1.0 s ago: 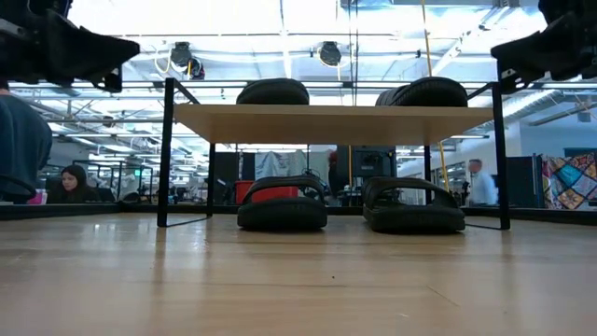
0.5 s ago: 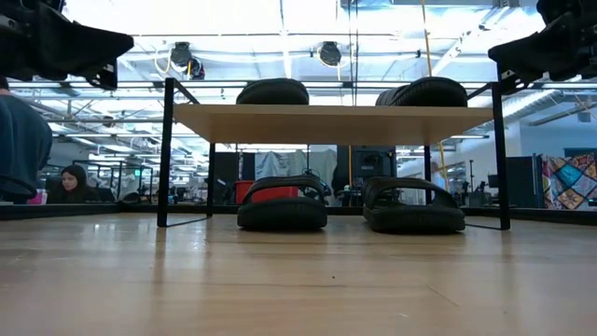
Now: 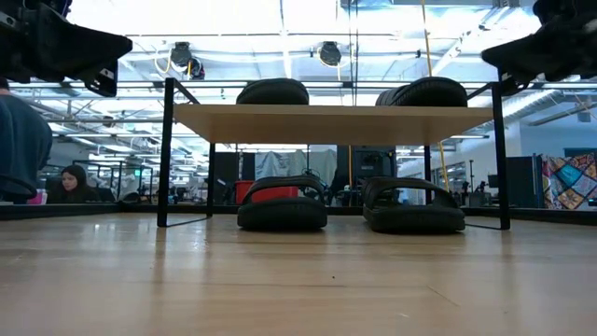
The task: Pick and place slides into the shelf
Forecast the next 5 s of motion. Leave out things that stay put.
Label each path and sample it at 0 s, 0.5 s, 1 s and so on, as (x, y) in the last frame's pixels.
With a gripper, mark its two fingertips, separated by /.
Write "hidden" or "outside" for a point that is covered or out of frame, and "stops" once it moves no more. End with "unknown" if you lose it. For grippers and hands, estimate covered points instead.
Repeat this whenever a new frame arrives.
black slide sandal: (273, 95) (273, 95) (273, 95) (273, 95) (273, 95) (266, 94) (263, 94) stops
robot's left gripper: (126, 41)/(126, 41) (126, 43)/(126, 43) (126, 44)/(126, 44) (126, 44)/(126, 44) (126, 49)/(126, 48) (126, 52)/(126, 52) (126, 52)/(126, 52) (121, 65)/(121, 65) (116, 91)/(116, 91) (118, 97)/(118, 97) (116, 105)/(116, 105)
robot's right gripper: (486, 60)/(486, 60) (472, 110)/(472, 110) (471, 128)/(471, 128) (468, 137)/(468, 137) (463, 141)/(463, 141) (455, 141)/(455, 141) (452, 141)/(452, 141) (461, 127)/(461, 127) (481, 83)/(481, 83) (493, 71)/(493, 71) (504, 68)/(504, 68)

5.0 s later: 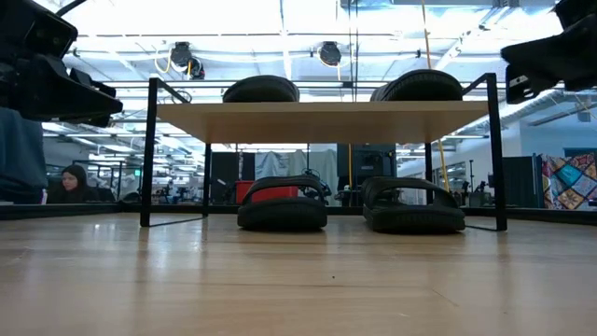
robot's left gripper: (116, 105)/(116, 105) (116, 105)/(116, 105) (130, 108)/(130, 108) (114, 59)/(114, 59) (149, 72)/(149, 72) (124, 32)/(124, 32) (113, 64)/(113, 64) (111, 64)/(111, 64) (112, 57)/(112, 57) stops
robot's right gripper: (504, 68)/(504, 68) (552, 62)/(552, 62) (537, 76)/(537, 76) (542, 77)/(542, 77) (540, 78)/(540, 78) (540, 75)/(540, 75) (534, 80)/(534, 80) (534, 75)/(534, 75) stops

